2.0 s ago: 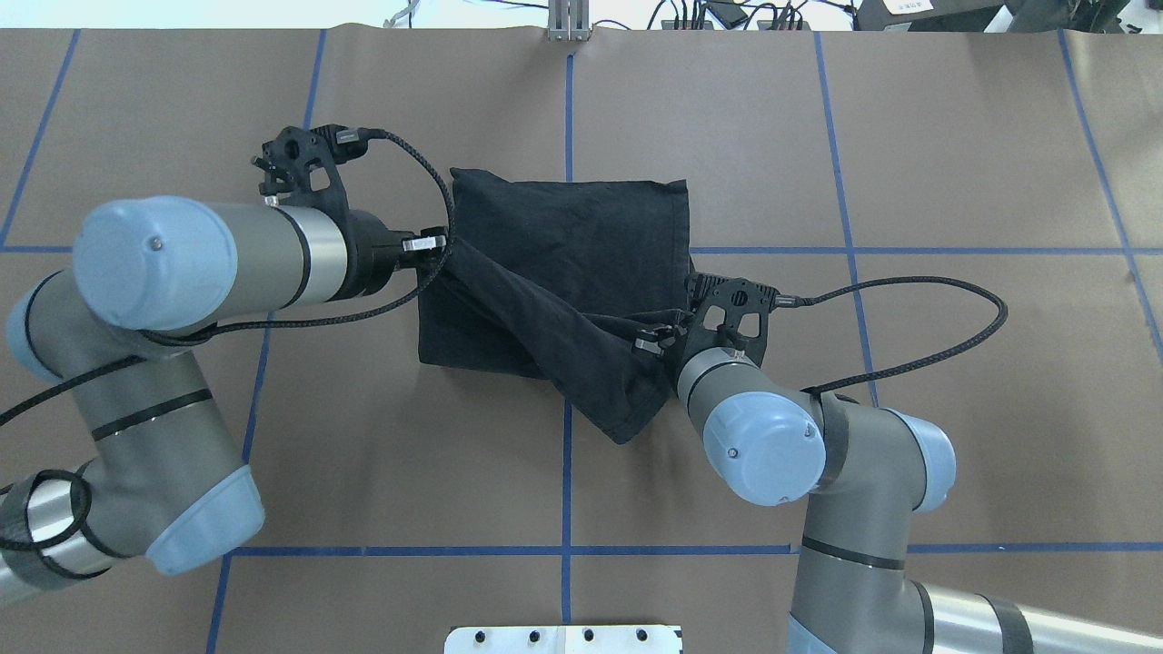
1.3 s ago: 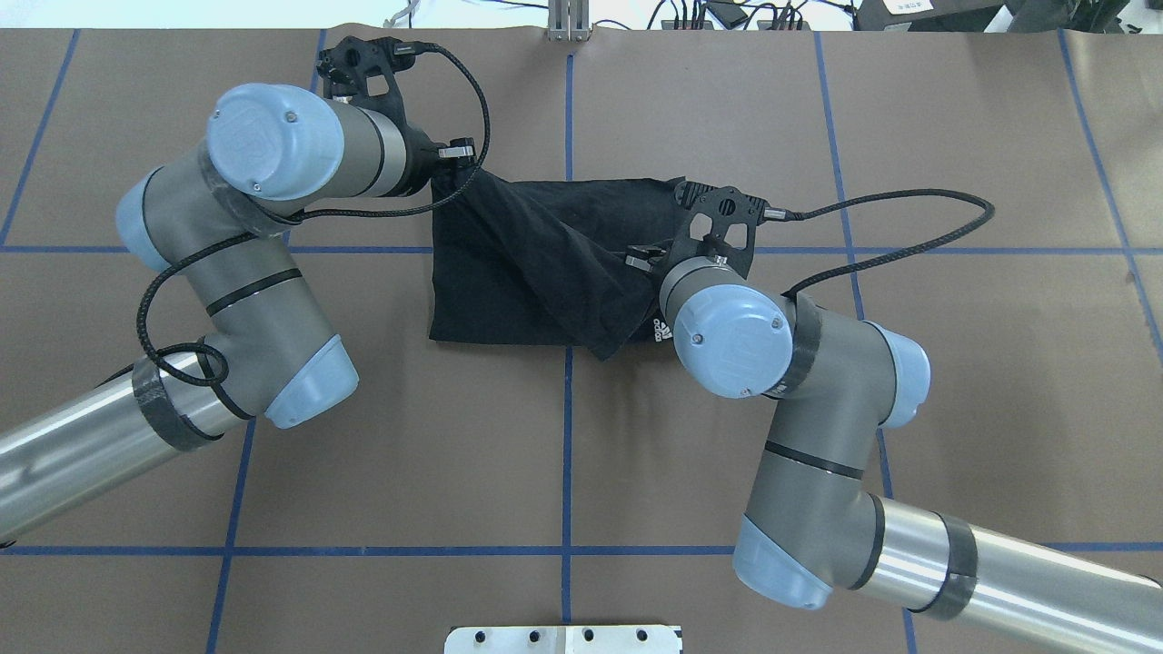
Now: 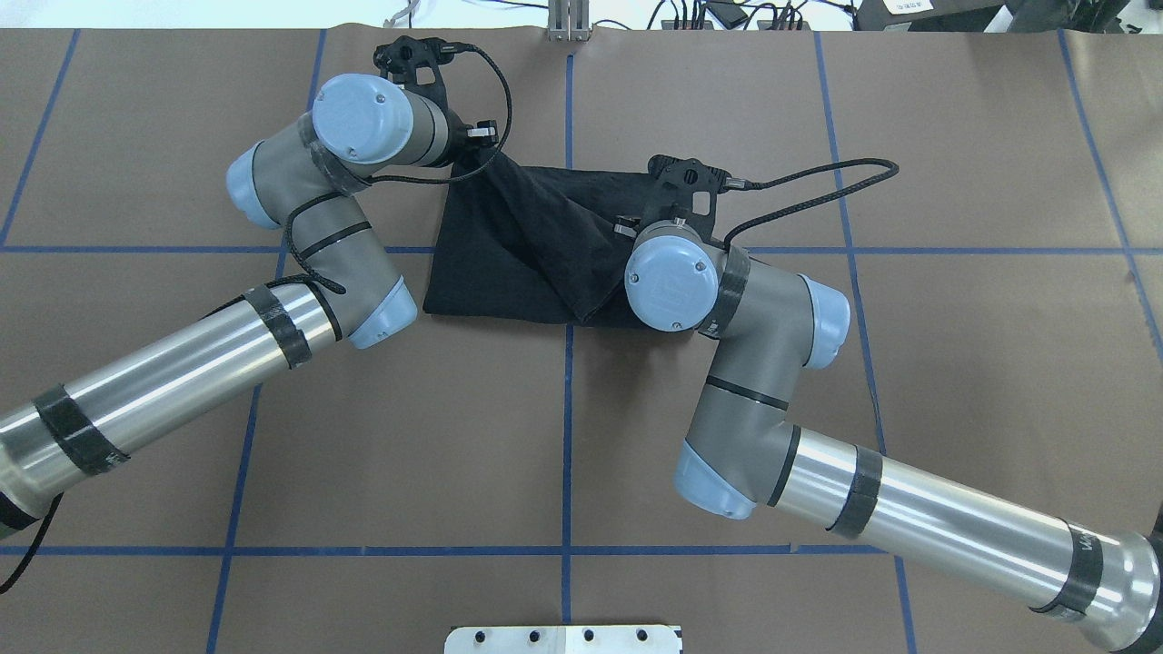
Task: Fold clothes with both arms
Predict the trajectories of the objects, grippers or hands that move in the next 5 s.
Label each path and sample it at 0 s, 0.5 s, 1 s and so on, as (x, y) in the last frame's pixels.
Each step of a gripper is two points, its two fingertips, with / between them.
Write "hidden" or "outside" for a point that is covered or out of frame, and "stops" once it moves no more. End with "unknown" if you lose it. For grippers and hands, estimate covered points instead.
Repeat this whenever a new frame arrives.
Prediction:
robot's left gripper: (464, 143)/(475, 142) (380, 129)/(438, 134) (328, 144)/(387, 156) (327, 145)/(385, 156) stops
robot's right gripper: (661, 226)/(672, 229) (630, 195)/(691, 207) (562, 229)/(625, 243) (558, 278)/(613, 281) (562, 307)/(613, 303) (583, 310)/(594, 309) (604, 262)/(605, 262) (653, 178)/(654, 178) (672, 159)/(673, 159) (642, 132)/(682, 130) (572, 169)/(636, 166)

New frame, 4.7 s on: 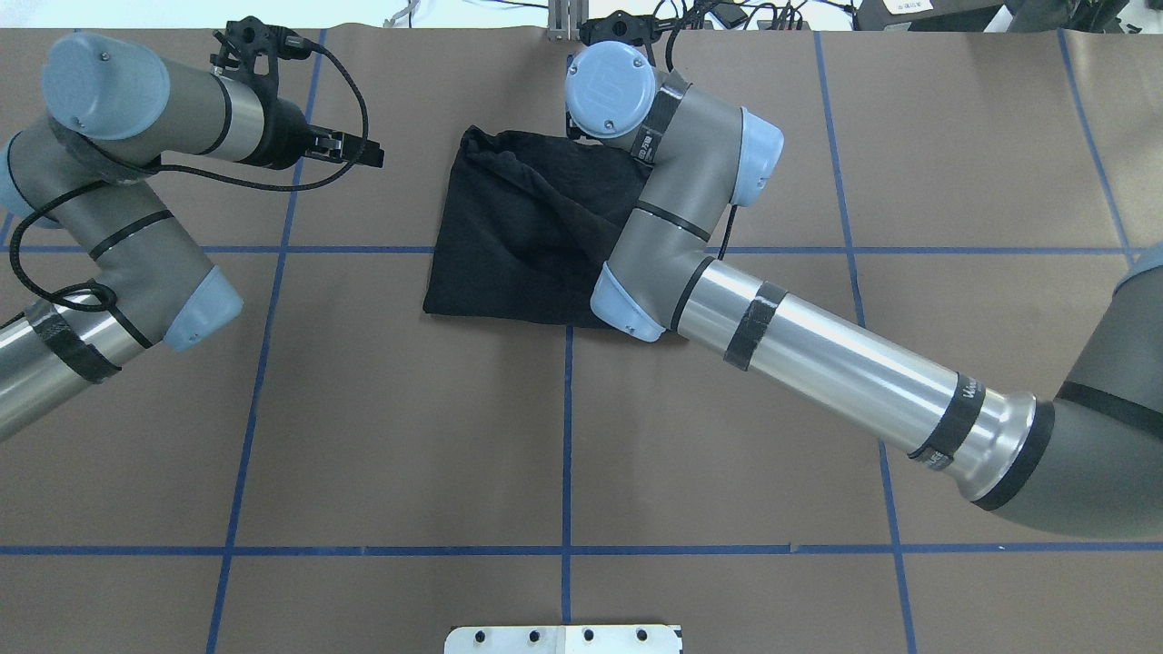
robot's left gripper: (322, 148)/(381, 159) (319, 151)/(377, 161) (314, 154)/(372, 165) (312, 155)/(370, 166) (312, 155)/(370, 166) (312, 155)/(370, 166) (314, 153)/(372, 164) (300, 158)/(359, 170) (187, 131)/(254, 163) outside/(6, 167) outside
robot's right gripper: (601, 136)/(659, 133) (567, 202)/(630, 196) (570, 253)/(623, 241) (596, 264)/(627, 252) (623, 231)/(625, 230) (662, 172)/(663, 171) (643, 160)/(667, 155) (648, 134)/(712, 129) (790, 147)/(864, 136) (1033, 196)/(1111, 178) outside

